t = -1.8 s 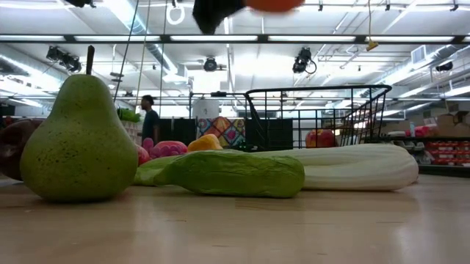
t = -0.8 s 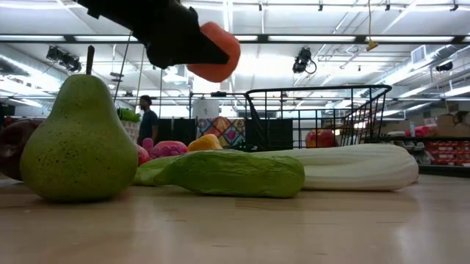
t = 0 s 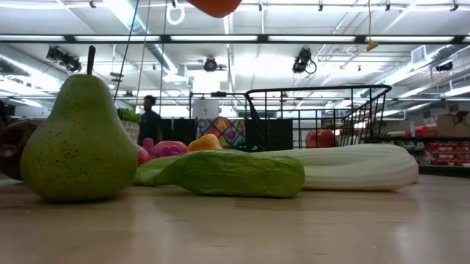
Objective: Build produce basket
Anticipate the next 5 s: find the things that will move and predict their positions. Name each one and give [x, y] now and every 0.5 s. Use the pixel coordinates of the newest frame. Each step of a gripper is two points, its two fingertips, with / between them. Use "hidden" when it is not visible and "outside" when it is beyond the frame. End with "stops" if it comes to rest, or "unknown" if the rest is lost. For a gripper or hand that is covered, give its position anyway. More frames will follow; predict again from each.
orange toy fruit: [214, 0] [229, 3] [229, 14] [167, 56] [166, 45] [204, 30] [241, 14] [273, 5] [280, 22] [287, 39] [300, 71]
robot's left gripper: outside outside/[243, 1] outside/[245, 21] [164, 47]/[182, 64] [159, 42]/[184, 48] [235, 63]/[253, 68] outside [281, 17]/outside [283, 38]/[296, 19] [284, 44]/[297, 29] [298, 81]/[315, 70]

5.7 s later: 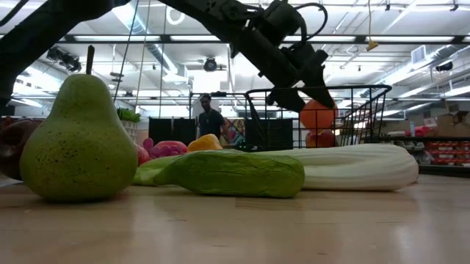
orange toy fruit: [319, 116] [328, 133] [329, 138] [331, 142] [333, 146] stops
robot's left gripper: [314, 116]/[333, 107] [324, 130]/[342, 125] [325, 132]/[343, 127] [320, 137]/[341, 131] [312, 96]/[327, 87] [270, 57]/[280, 50] [217, 87]/[223, 82] [171, 128]/[180, 129] [173, 152]/[179, 150] [166, 170]/[172, 169] [171, 166]/[180, 166]

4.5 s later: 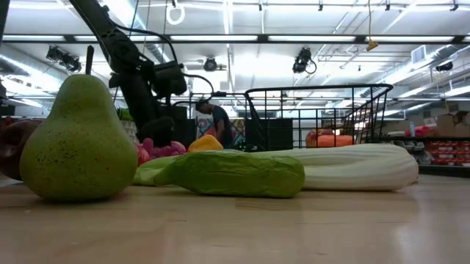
pinkish-red toy fruit: [170, 154] [170, 154] [172, 150] [186, 125] [215, 77] [242, 32] [264, 0] [273, 2] [282, 4] [287, 4] [289, 10]
robot's left gripper: [166, 170]/[172, 169] [171, 166]/[180, 166] [170, 167]/[178, 166] [183, 139]/[191, 136] [228, 88]/[233, 76] [252, 41]/[261, 31] outside outside/[301, 5] outside/[287, 30] outside/[284, 29] [308, 3]/[295, 40]

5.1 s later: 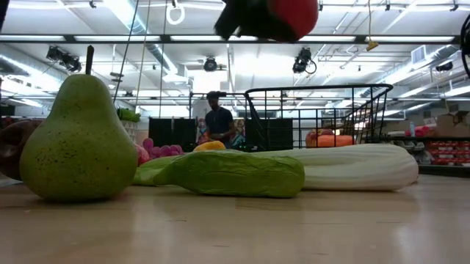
pinkish-red toy fruit: [289, 11] [289, 14] [290, 14] [289, 15] [289, 17] [289, 16] [254, 55] [225, 71] [243, 57] [293, 31] [295, 35]
robot's left gripper: [303, 10]/[299, 37] [286, 42]/outside [293, 43]/[312, 3] [288, 46]/[316, 0] [287, 36]/[318, 13] [288, 35]/[318, 12] [262, 74]/[279, 60] [233, 90]/[236, 87] [256, 64]/[249, 70] [301, 45]/[300, 61] [302, 47]/[299, 65]

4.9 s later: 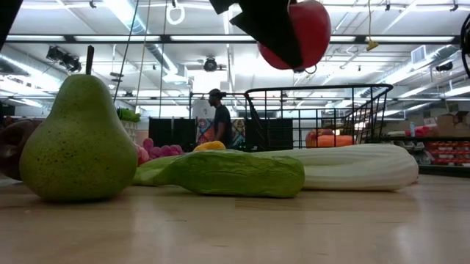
pinkish-red toy fruit: [295, 35] [295, 35] [295, 35] [315, 47] [302, 91] [295, 118] [292, 124] [290, 119] [297, 136] [294, 142] [290, 143]
robot's left gripper: [302, 47]/[299, 65] [302, 47]/[299, 65] [302, 48]/[299, 65] [314, 54]/[332, 66] [291, 103]/[318, 102] [288, 129]/[313, 126] [291, 135]/[310, 140] [286, 117]/[292, 135] [301, 128]/[309, 145] [293, 137]/[303, 152] [280, 147]/[289, 162]

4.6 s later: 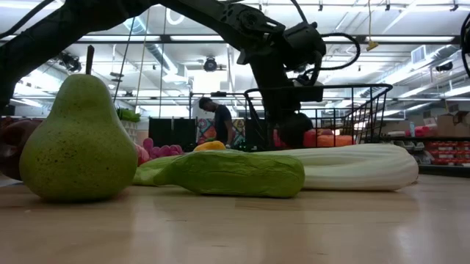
pinkish-red toy fruit: [293, 142] [290, 144] [286, 145] [285, 146] stops
robot's left gripper: [290, 140]/[300, 155] [281, 149]/[290, 163] [282, 150]/[295, 162] [285, 149]/[298, 162] [290, 132]/[302, 143] [303, 64]/[315, 67] [249, 59]/[255, 64] [226, 30]/[227, 30] [156, 60]/[153, 65] [57, 52]/[20, 3] [52, 93]/[7, 56]

